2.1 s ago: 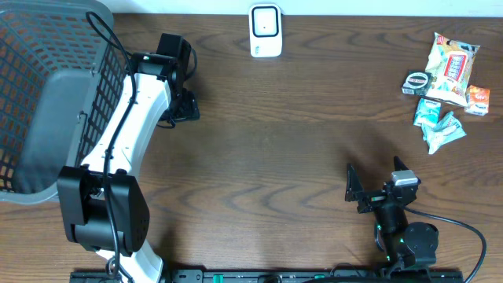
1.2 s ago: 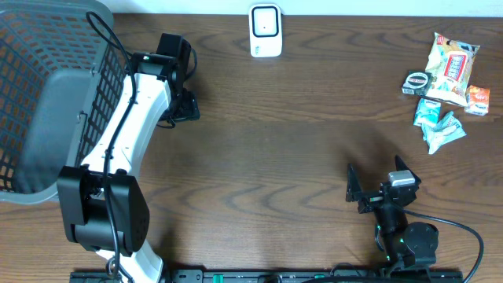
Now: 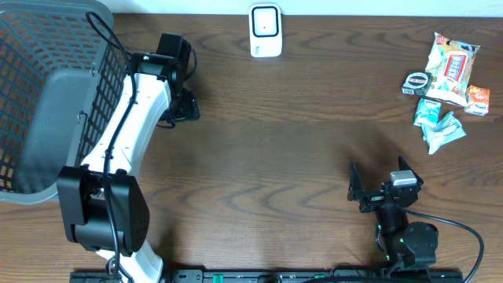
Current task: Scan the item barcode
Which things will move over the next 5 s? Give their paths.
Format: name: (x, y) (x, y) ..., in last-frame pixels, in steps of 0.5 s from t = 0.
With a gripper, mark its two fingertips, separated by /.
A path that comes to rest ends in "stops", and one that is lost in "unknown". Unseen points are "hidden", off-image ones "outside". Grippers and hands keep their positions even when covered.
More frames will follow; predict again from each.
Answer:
left gripper: (146, 93)/(193, 102) (146, 93)/(193, 102) (146, 93)/(193, 102) (146, 96)/(193, 104) (145, 106)/(192, 114) (143, 127)/(192, 134) (148, 150)/(198, 159) (148, 163)/(197, 173) (146, 170)/(195, 180) (144, 168)/(191, 177) (135, 158)/(183, 164)

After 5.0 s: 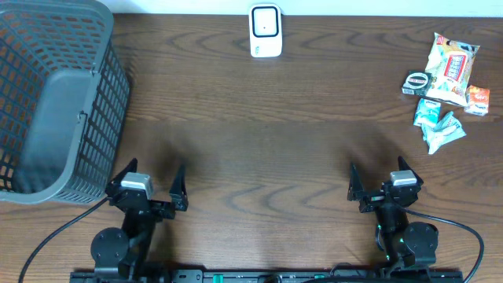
left gripper: (135, 158)/(183, 164) (138, 153)/(185, 159) (135, 152)/(181, 157) (131, 156)/(176, 158) stops

